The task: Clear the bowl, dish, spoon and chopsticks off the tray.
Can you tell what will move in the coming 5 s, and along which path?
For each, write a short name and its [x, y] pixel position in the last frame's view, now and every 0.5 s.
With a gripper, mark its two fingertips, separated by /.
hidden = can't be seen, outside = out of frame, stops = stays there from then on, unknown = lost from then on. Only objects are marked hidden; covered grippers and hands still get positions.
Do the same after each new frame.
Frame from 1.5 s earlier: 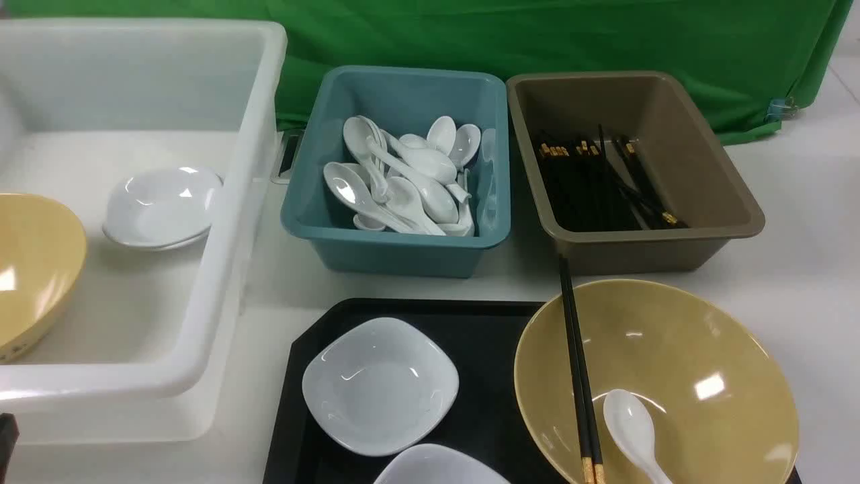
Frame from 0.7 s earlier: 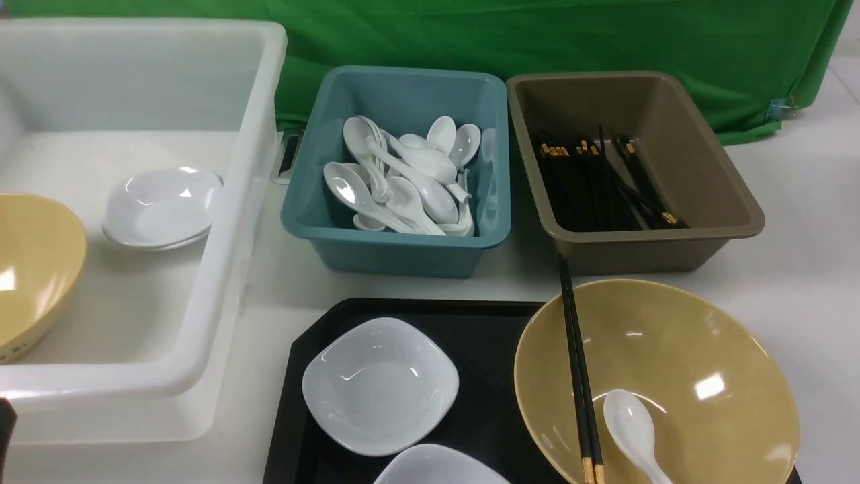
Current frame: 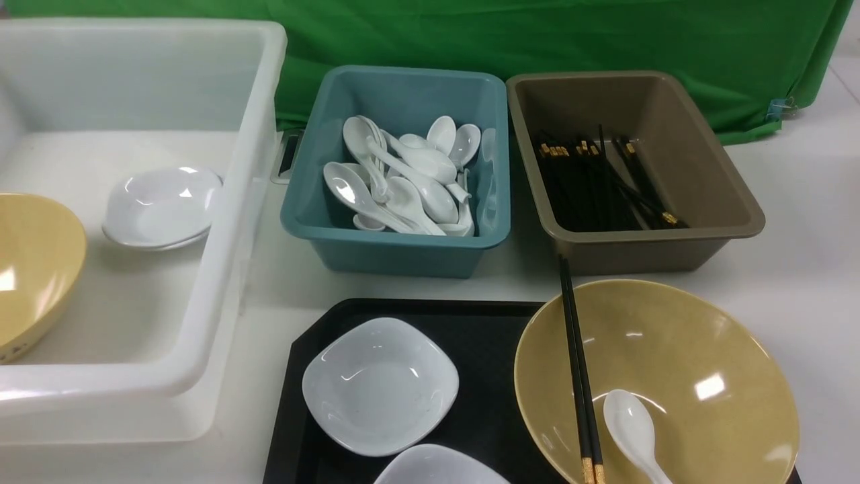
black chopsticks: [580, 376] [580, 376] [580, 376] [580, 376] [580, 376] [580, 376] [593, 372] [619, 363] [636, 352] [634, 340] [636, 318]
white spoon: [636, 437] [636, 437] [636, 437] [636, 437] [636, 437] [636, 437] [646, 436] [670, 433] [685, 432] stops
robot's left gripper: outside outside outside outside outside outside outside outside outside [294, 210]/[294, 210] [420, 280]/[420, 280]
robot's right gripper: outside outside outside outside outside [644, 282]/[676, 277] [530, 352]/[590, 338] [553, 376]/[561, 374] [566, 334]/[568, 334] [591, 243]/[593, 243] [564, 269]/[565, 269]

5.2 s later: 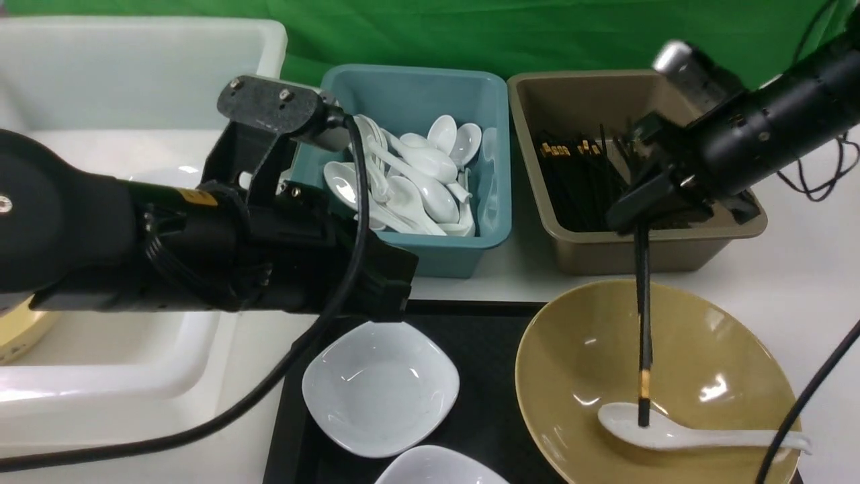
black chopsticks: [644, 293] [642, 235] [640, 177] [653, 138] [648, 138] [623, 156] [613, 171] [609, 182] stops
robot's left gripper: [416, 268]/[416, 268] [416, 269]/[416, 269] [414, 271]/[414, 271] [410, 285]/[410, 285] [405, 283]/[405, 283] [402, 278]/[403, 278] [404, 293]/[405, 293] [403, 261]/[403, 262] [375, 207]/[376, 207] [378, 236]/[378, 236] [392, 297]/[392, 298]
robot's right gripper: [586, 223]/[587, 224] [617, 151]/[618, 152] [636, 115]/[636, 117] [685, 98]/[685, 100] [709, 87]/[710, 88] [605, 90]/[632, 103] [618, 104]/[662, 115] [741, 29]/[797, 28] [723, 200]/[726, 197] [642, 408]/[666, 350] [670, 461]/[690, 406]

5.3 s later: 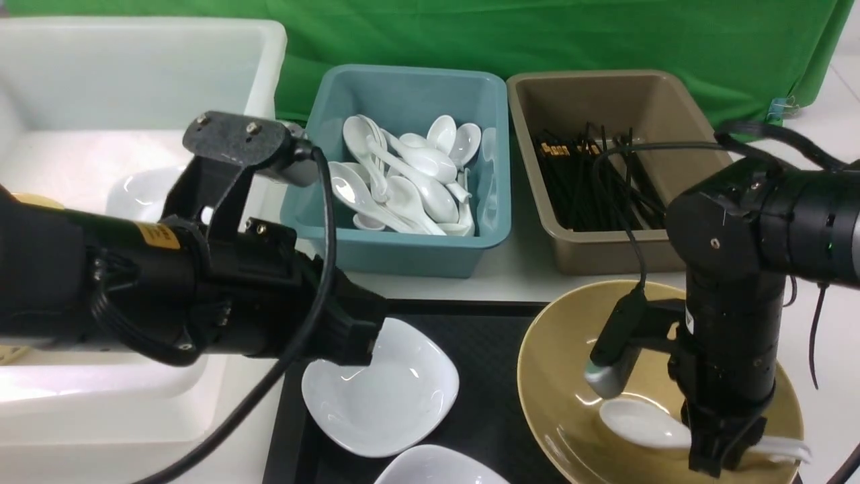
white spoon: [689, 434] [575, 51] [436, 101] [415, 177] hidden hidden [411, 192] hidden hidden hidden [411, 192]
large yellow bowl: [660, 390] [660, 390] [660, 390] [660, 390] [660, 390] [660, 390] [660, 390] [660, 390] [635, 353] [434, 194] [36, 163]
robot's left gripper: [387, 313]/[388, 313] [346, 160]/[346, 161] [332, 232]/[332, 232] [366, 240]/[367, 240] [502, 336]/[527, 343] [497, 321]/[556, 336] [394, 246]/[395, 246] [518, 338]/[572, 359] [552, 396]/[569, 401] [348, 107]/[350, 106] outside
robot's right gripper: [693, 472]/[697, 458] [518, 79]/[528, 73] [382, 141]/[410, 134] [574, 47]/[577, 46] [805, 278]/[805, 278] [780, 314]/[780, 313] [661, 373]/[706, 326] [725, 366]/[781, 317] [745, 370]/[804, 321] [723, 322]/[785, 276] [559, 305]/[609, 258]

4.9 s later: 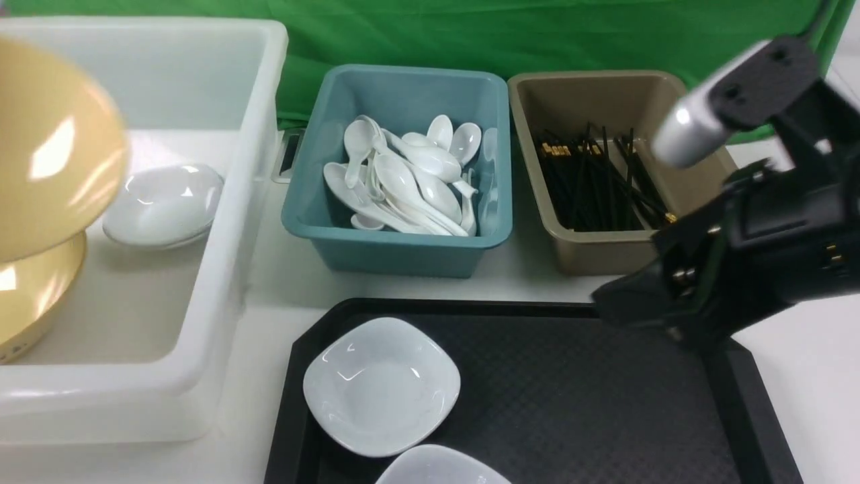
large yellow bowl: [38, 148] [32, 226] [30, 257] stops
small white dish: [380, 386] [380, 386] [378, 390] [373, 397] [369, 405] [347, 268] [271, 52] [163, 108] [161, 121] [180, 115] [166, 119]
robot's left gripper: outside outside outside [25, 133]/[25, 133] [21, 137]/[21, 137] [10, 137]/[10, 137] outside outside outside [28, 59]/[32, 57] [86, 98]/[152, 101]
robot's right gripper: [575, 293]/[627, 249] [497, 308]/[546, 264] [415, 321]/[464, 295] [410, 406]/[457, 384] [394, 420]/[420, 409] [428, 318]/[430, 317] [289, 44]/[292, 45] [174, 133]/[176, 133] [168, 127]/[171, 127] [196, 117]/[199, 117] [196, 122]/[199, 122]

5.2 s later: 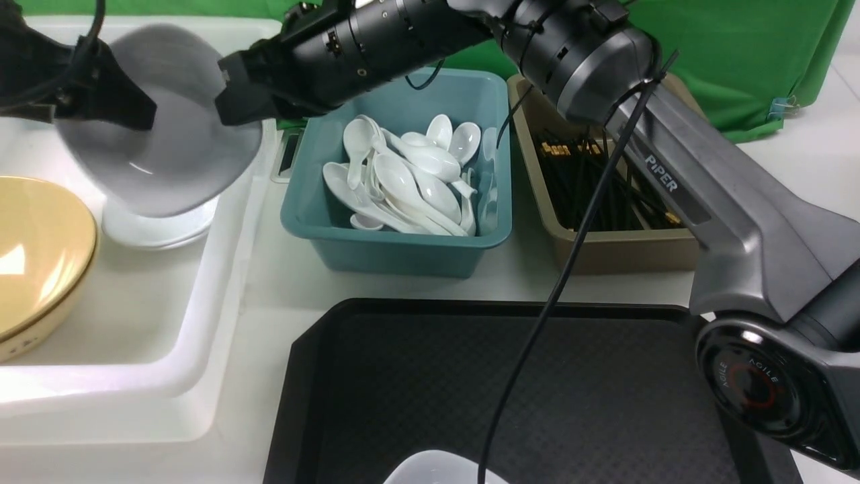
small white dish: [161, 121] [168, 117] [166, 91] [135, 73] [155, 143] [146, 191] [143, 200] [149, 199] [148, 199] [148, 199] [156, 201]
robot's left gripper: [90, 110]/[157, 111] [159, 124]/[174, 120] [142, 95]/[153, 90] [115, 106]/[124, 96] [139, 161]/[149, 153] [116, 203]/[150, 180] [53, 112]/[108, 92] [108, 111]/[108, 111] [94, 168]/[95, 168] [153, 194]/[154, 194] [216, 208]/[217, 207]
robot's right gripper: [175, 120]/[178, 120] [182, 118]/[186, 118] [211, 66]/[265, 69] outside outside outside outside outside outside outside outside

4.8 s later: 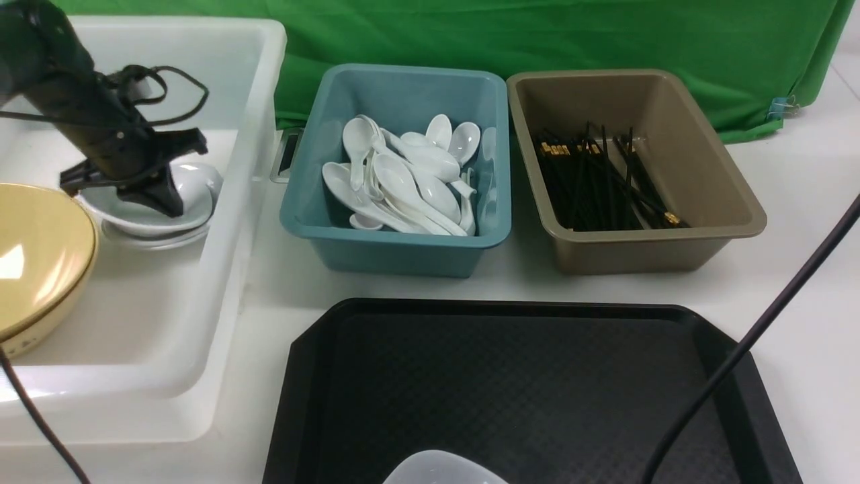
small white dish: [148, 200] [168, 202] stops
small white dish: [445, 475] [445, 475] [445, 475] [447, 393] [450, 312] [453, 231] [156, 73] [166, 167] [151, 191] [162, 195] [168, 196]
robot's left gripper: [187, 214]/[187, 214] [191, 172]/[191, 172] [301, 170]/[302, 170] [408, 477]/outside outside [412, 221]/[415, 221] [102, 92]/[104, 91] [134, 169]/[135, 169] [96, 191]/[128, 183] [97, 34]/[114, 29] [122, 49]/[122, 49]
robot's right gripper: outside outside outside [721, 254]/[721, 253] [767, 244]/[767, 244] [767, 246]/[767, 246] [585, 124]/[585, 124] outside [190, 29]/[190, 29] [376, 52]/[376, 52] outside

